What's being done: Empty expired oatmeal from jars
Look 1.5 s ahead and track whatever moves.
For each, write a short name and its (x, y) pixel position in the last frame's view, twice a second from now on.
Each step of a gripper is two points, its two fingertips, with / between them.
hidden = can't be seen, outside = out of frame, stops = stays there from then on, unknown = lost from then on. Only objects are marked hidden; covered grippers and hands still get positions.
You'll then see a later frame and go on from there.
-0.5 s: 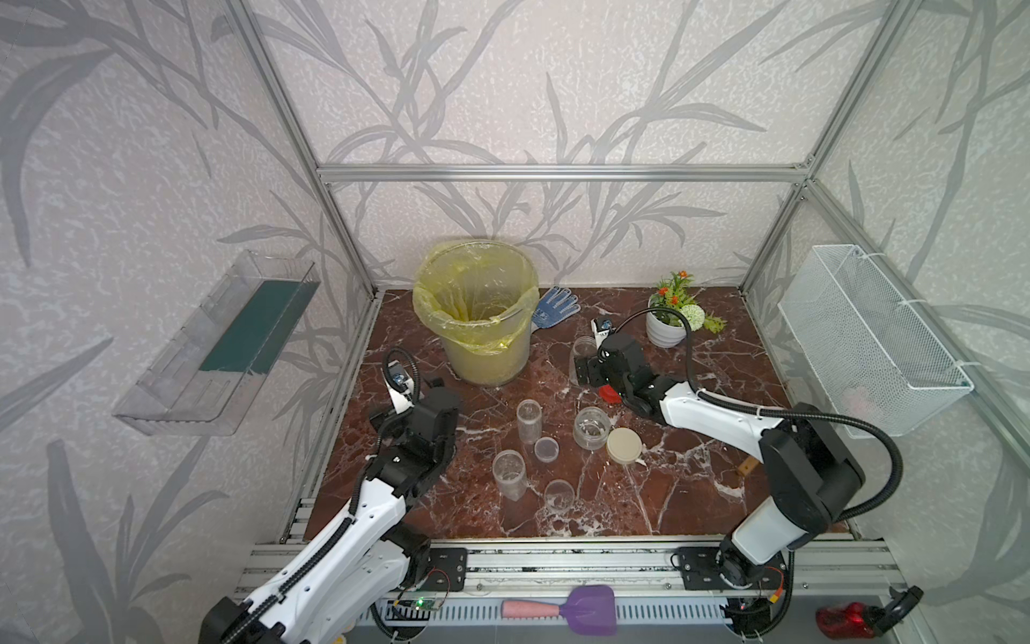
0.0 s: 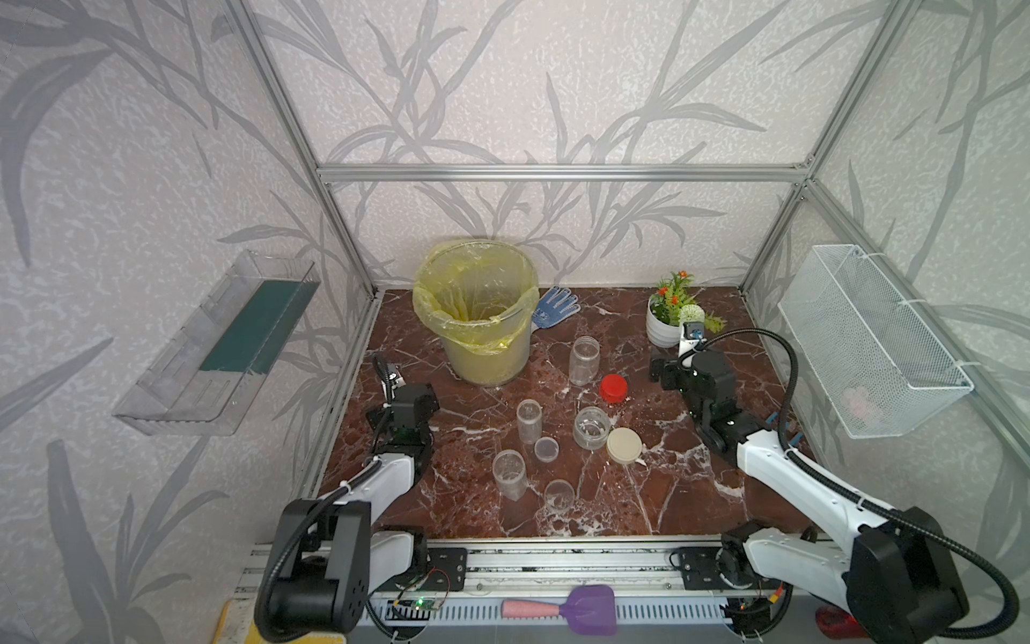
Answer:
robot's left gripper: (376, 403)/(417, 386) (388, 388)/(428, 375) stops
robot's right gripper: (654, 347)/(696, 344) (673, 373)/(714, 370) (669, 380)/(707, 379) (668, 371)/(706, 371)

